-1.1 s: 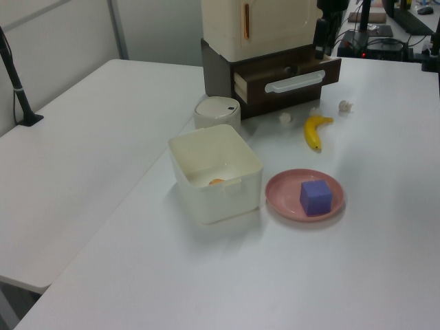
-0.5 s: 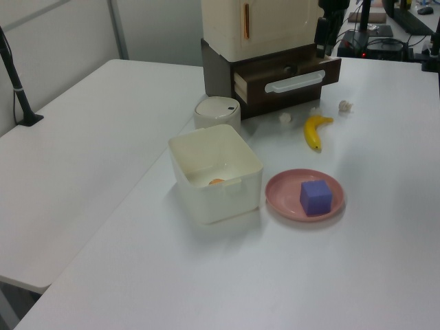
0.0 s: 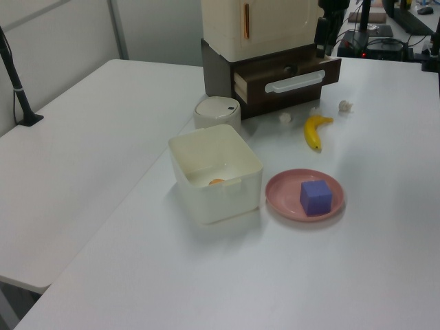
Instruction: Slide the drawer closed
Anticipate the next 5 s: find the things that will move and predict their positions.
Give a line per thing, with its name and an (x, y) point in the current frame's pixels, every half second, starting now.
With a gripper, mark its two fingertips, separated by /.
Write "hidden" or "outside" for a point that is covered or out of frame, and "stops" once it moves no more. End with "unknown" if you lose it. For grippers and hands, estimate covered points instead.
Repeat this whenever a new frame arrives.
dark brown drawer with white handle: (288, 77) (288, 77) (288, 77) (288, 77) (288, 77) (288, 77) (287, 76) (286, 74) (285, 74) (284, 73) (282, 70)
gripper: (331, 45)/(320, 57) (331, 45)/(320, 57) (328, 51)/(322, 58) (331, 57)/(326, 60) (325, 60)/(319, 61) (311, 75)/(304, 77) (300, 80)/(292, 82) (302, 72)/(294, 73) (303, 85)/(296, 88) (298, 90)/(291, 92) (295, 82)/(288, 83)

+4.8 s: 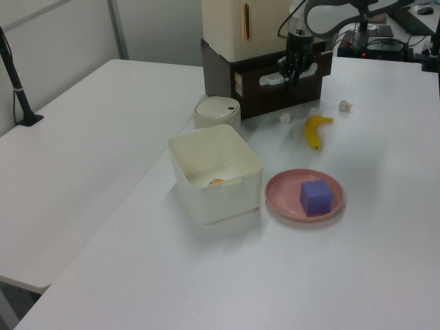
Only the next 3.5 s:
gripper: (295, 85)/(288, 87) (295, 79)/(288, 81) (289, 75)/(282, 77) (286, 75)/(279, 77) (295, 70)/(287, 73) (316, 69)/(308, 74) (331, 54)/(322, 65) (335, 52)/(328, 64)

